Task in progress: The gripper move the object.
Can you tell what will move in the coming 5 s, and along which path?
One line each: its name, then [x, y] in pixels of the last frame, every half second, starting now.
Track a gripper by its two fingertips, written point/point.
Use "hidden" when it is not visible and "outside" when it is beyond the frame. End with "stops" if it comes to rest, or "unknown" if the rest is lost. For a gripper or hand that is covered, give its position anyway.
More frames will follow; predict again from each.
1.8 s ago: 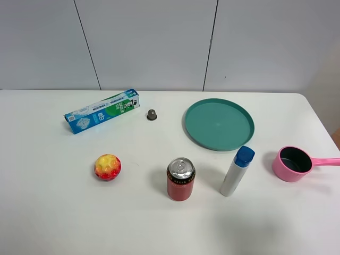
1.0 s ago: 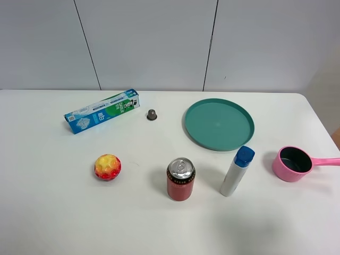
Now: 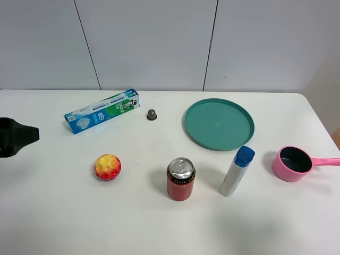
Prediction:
red and yellow dimpled ball: [108, 167] [108, 167] [108, 167] [108, 167] [108, 167] [108, 167] [108, 167] [108, 167] [107, 168] [107, 167] [116, 137]
black robot gripper: [39, 138]/[38, 130] [87, 156]/[89, 148] [115, 160]/[117, 152] [121, 154]/[122, 142] [124, 163]/[124, 147] [124, 173]/[125, 157] [124, 175]/[126, 160] [123, 176]/[124, 161] [122, 175]/[120, 161] [122, 173]/[120, 160] [131, 144]/[130, 129]

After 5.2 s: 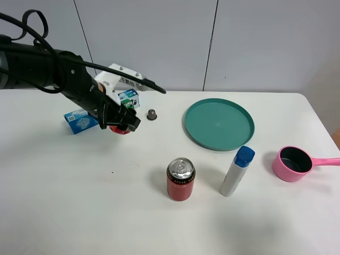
red and yellow dimpled ball: [121, 121] [151, 103] [172, 104] [187, 99] [201, 108] [205, 118] [205, 125] [205, 127] [206, 126] stops
black robot gripper: [137, 127]/[135, 113] [167, 110]/[166, 95] [188, 110]/[187, 96] [203, 103]/[201, 91] [217, 113]/[215, 100] [221, 124]/[218, 112] [221, 131]/[219, 119] [220, 134]/[218, 122] [220, 134]/[220, 122] [222, 130]/[226, 117] [219, 97]/[223, 81]

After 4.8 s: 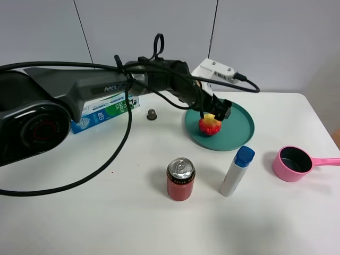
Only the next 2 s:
black robot gripper: [227, 117]/[230, 103] [204, 55]/[207, 34] outside [23, 40]/[24, 30] outside

